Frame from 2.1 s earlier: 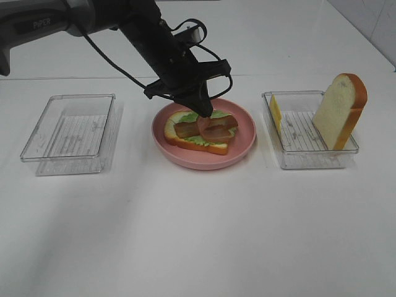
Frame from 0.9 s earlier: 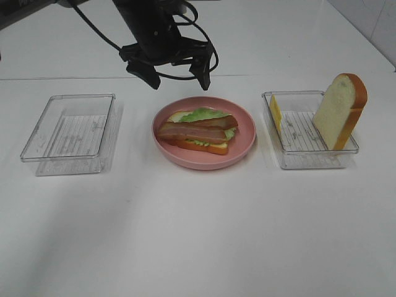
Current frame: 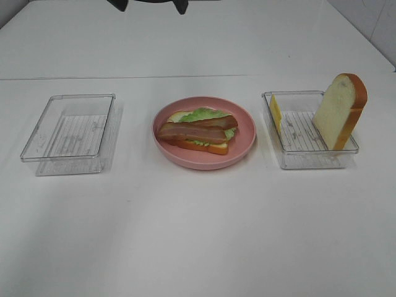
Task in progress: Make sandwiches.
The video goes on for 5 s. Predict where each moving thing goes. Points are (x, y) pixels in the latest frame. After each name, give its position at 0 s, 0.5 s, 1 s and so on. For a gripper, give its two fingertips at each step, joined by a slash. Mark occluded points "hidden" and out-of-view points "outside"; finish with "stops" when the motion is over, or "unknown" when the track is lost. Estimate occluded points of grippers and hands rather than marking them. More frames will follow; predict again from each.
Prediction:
left gripper: (123, 11)/(183, 14) (53, 0)/(118, 13) (0, 28)/(17, 33) outside outside outside outside outside outside outside outside

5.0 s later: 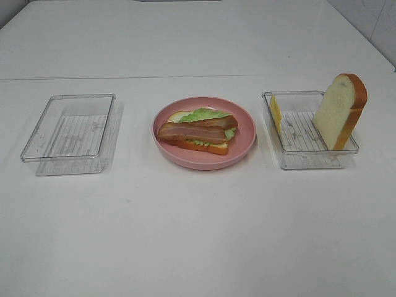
right gripper: outside outside outside (362, 120)/(394, 118) (316, 92)/(377, 89) (283, 88)/(338, 78) (270, 94)/(322, 84) (262, 109)/(312, 100) (254, 110)/(299, 105) (261, 114)/(293, 110) (269, 118)/(286, 115)

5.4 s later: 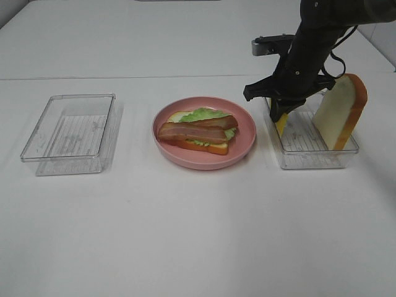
yellow cheese slice: (278, 116) (269, 96) (244, 83) (178, 101) (182, 118) (190, 122) (197, 126) stops
right gripper: (275, 121)/(280, 119) (266, 98)/(272, 95) (243, 81)/(248, 78) (178, 96)/(183, 93) (181, 114)/(186, 111) (188, 118)/(205, 111) (189, 122)/(226, 107) (225, 87)/(272, 66) (276, 58)/(329, 37) (315, 65)/(370, 52) (323, 90)/(364, 82)

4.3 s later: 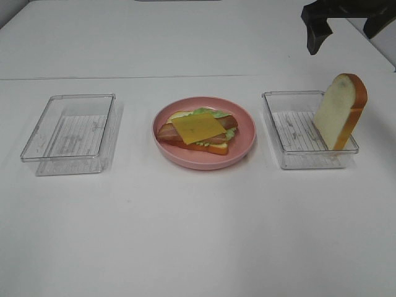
white bread slice: (340, 112) (340, 112) (336, 113) (315, 74) (246, 58) (202, 76) (191, 103) (196, 112) (201, 121) (204, 124) (204, 124)
right gripper: (312, 54)/(369, 38) (319, 80)/(372, 72) (329, 105)/(353, 95) (313, 68)/(335, 57) (245, 50)/(267, 40) (203, 67)/(223, 59) (194, 86)/(217, 80) (206, 78)/(239, 68) (218, 69)/(261, 57) (260, 88)/(312, 71) (321, 126)/(384, 101)

